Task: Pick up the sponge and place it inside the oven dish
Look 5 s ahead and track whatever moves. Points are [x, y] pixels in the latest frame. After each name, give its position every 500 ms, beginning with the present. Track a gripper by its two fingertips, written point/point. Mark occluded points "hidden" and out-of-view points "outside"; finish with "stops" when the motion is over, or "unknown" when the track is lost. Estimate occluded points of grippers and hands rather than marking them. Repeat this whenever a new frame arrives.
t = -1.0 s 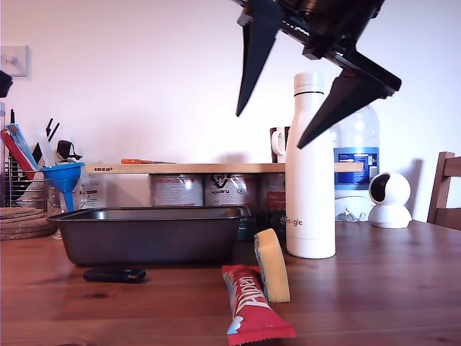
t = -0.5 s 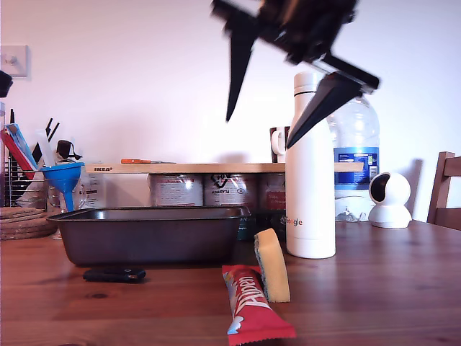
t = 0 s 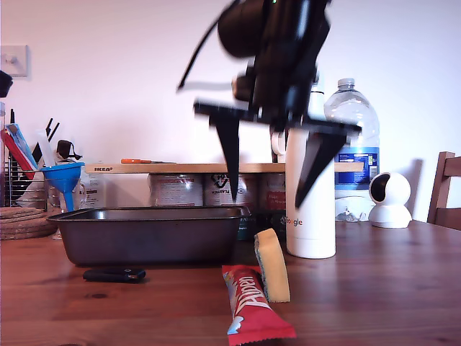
yellow sponge: [272, 265] [272, 265] [277, 266] [287, 265] [251, 213] [215, 169] [208, 182] hidden hidden hidden hidden
black gripper: [234, 203]/[297, 209] [242, 241]/[306, 245] [261, 261]/[310, 261] [278, 262]/[298, 259] [244, 207]/[257, 205] [209, 156]/[221, 155] [194, 148]/[214, 150] [186, 144]/[216, 147] [197, 151]/[209, 151] [210, 125]/[214, 125] [239, 79]/[243, 79]

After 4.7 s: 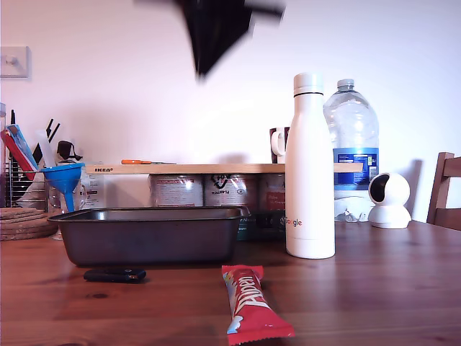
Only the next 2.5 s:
black gripper: [199, 79]/[203, 79] [262, 80]/[266, 80] [338, 96]/[341, 96] [401, 122]/[403, 124] outside outside

